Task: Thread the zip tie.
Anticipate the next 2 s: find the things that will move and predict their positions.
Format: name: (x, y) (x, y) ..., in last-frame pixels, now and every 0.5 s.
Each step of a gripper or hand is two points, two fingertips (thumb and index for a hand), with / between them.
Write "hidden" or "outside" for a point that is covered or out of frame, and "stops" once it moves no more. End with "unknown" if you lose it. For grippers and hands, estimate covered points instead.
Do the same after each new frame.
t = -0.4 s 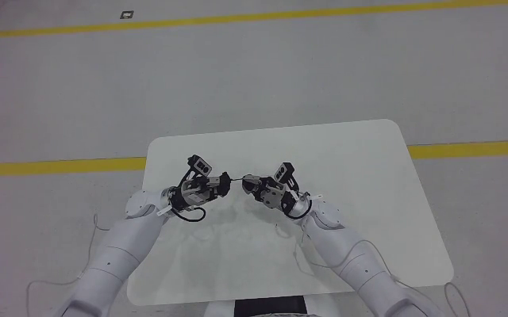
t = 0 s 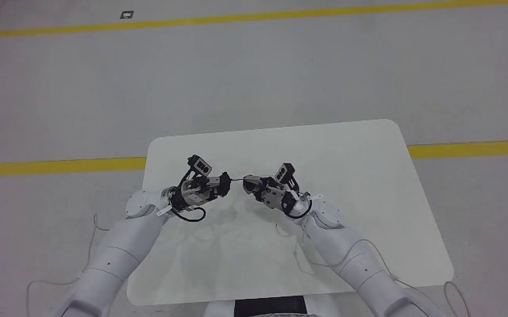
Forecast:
black zip tie: (241, 180) (262, 187) (274, 192) stops
robot's right gripper: (240, 175)/(240, 176) (245, 174)/(245, 174) (275, 167)/(274, 167) (286, 176)/(286, 176) (299, 177)/(271, 187)

